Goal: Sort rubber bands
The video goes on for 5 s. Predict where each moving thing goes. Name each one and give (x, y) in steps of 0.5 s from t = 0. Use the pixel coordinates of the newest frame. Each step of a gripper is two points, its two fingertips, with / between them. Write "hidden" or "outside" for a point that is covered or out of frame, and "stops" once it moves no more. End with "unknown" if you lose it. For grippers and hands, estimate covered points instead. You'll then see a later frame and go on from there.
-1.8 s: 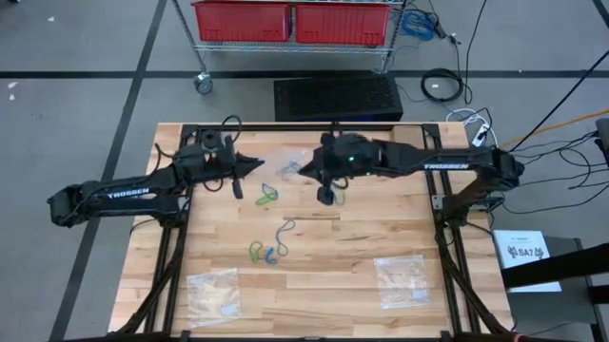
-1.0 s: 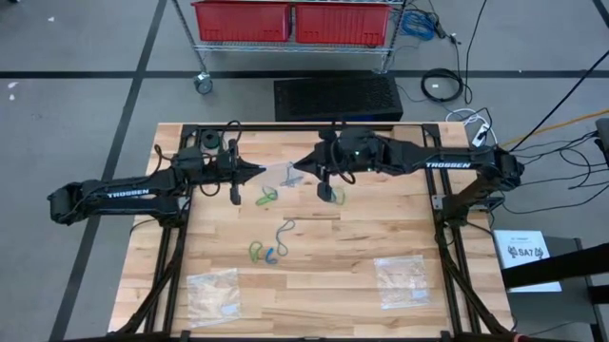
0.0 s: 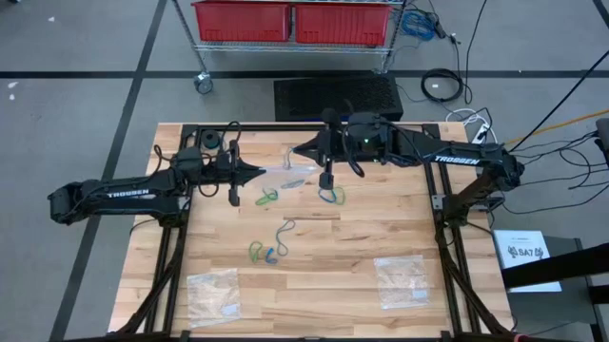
robot's right gripper: (294, 149)/(294, 149) (293, 152)/(293, 152) (292, 149)/(292, 149) (292, 144)/(292, 144) (293, 147)/(293, 147) (293, 146)/(293, 146) (292, 149)/(292, 149) (292, 150)/(292, 150) (292, 159)/(292, 159) (288, 167)/(288, 167) (289, 170)/(289, 170)

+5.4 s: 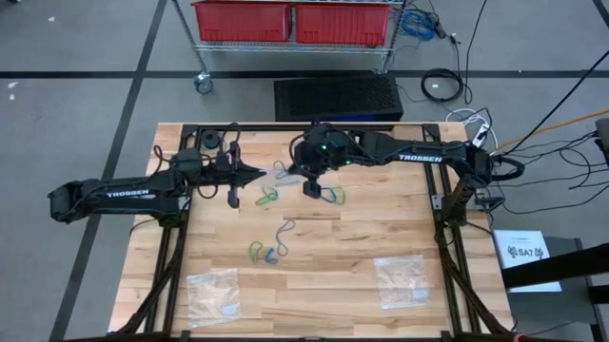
gray rubber band: (281, 170) (282, 178) (283, 186) (283, 193) (283, 192) (279, 190) (275, 187) stops
robot's right gripper: (289, 171)/(289, 171) (289, 177)/(290, 171) (291, 177)/(292, 167) (323, 176)/(323, 166) (333, 199)/(331, 192) (314, 218)/(313, 213) (289, 234)/(289, 223) (279, 245)/(279, 229) (285, 237)/(285, 231) (285, 230)/(285, 230) (276, 218)/(276, 218)

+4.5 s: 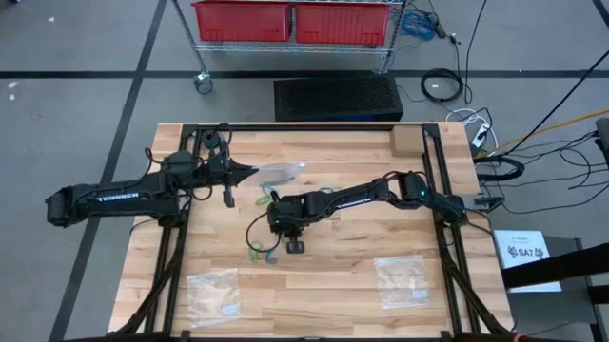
robot's right gripper: (285, 230)/(285, 230) (276, 218)/(276, 218) (275, 192)/(275, 192) (282, 151)/(282, 151) (283, 147)/(283, 147) (285, 147)/(285, 147) (287, 148)/(287, 148) (287, 149)/(287, 149) (287, 150)/(287, 150) (287, 154)/(287, 154) (287, 157)/(287, 157)

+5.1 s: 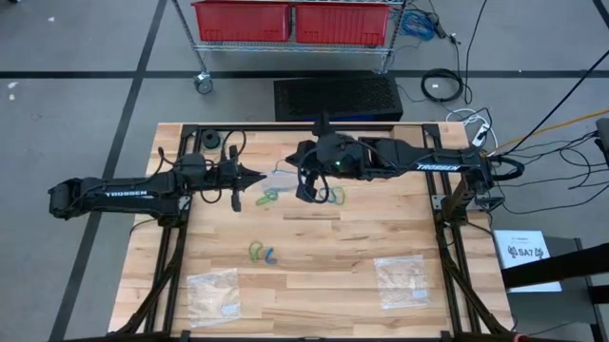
gray rubber band: (283, 168) (283, 170) (286, 171) (292, 175) (299, 188) (306, 215) (313, 241) (311, 241) (310, 241) (305, 237) (301, 239)
robot's right gripper: (287, 159)/(287, 159) (288, 160)/(288, 160) (286, 159)/(286, 159) (288, 150)/(288, 150) (315, 178)/(315, 178) (308, 228)/(308, 228) (331, 228)/(331, 228) (322, 236)/(322, 225) (315, 234)/(316, 225) (313, 230)/(313, 230) (306, 230)/(306, 230)

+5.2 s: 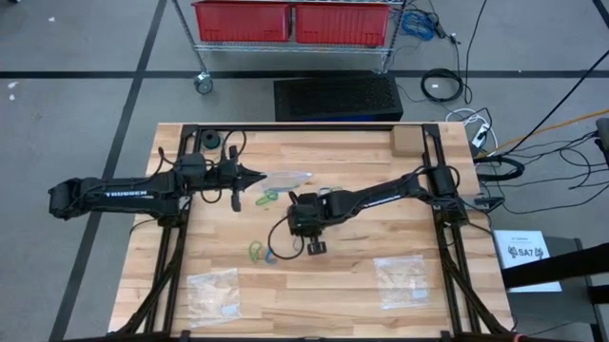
gray rubber band: (299, 240) hidden hidden hidden hidden (293, 182) (292, 181) (293, 176) (294, 171) (293, 171) (291, 167)
robot's right gripper: (302, 229)/(302, 229) (295, 214)/(295, 214) (290, 182)/(290, 182) (295, 168)/(295, 168) (298, 165)/(298, 165) (299, 165)/(299, 165) (296, 170)/(296, 170) (297, 163)/(297, 163) stops

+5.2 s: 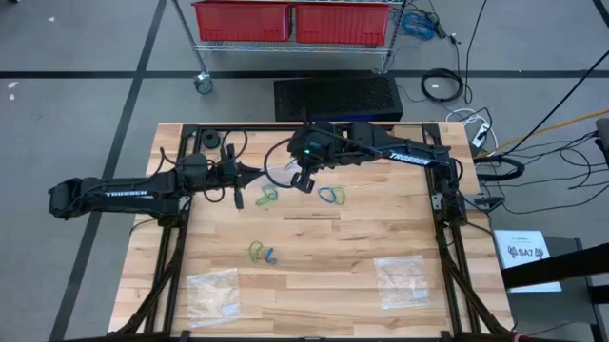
clear plastic zip bag: (286, 177) (286, 177) (285, 178) (284, 181) (284, 181) (284, 182) (279, 187) (274, 192) (281, 197) (288, 189) (289, 187)
gray rubber band: (271, 188) (271, 188) (271, 189) (272, 191) (272, 190) (272, 191) hidden hidden (275, 203) (282, 199) (280, 195)
gray rubber band: (290, 165) (289, 165) (285, 169) hidden hidden hidden hidden hidden (295, 205) (301, 192) (304, 188)
robot's right gripper: (297, 158)/(297, 158) (297, 158)/(297, 158) (291, 165)/(291, 165) (285, 172)/(285, 172) (285, 170)/(285, 170) (284, 173)/(284, 173) (279, 186)/(279, 186) (277, 195)/(276, 186) (279, 187)/(277, 174) (313, 180)/(312, 168) (324, 199)/(322, 189)

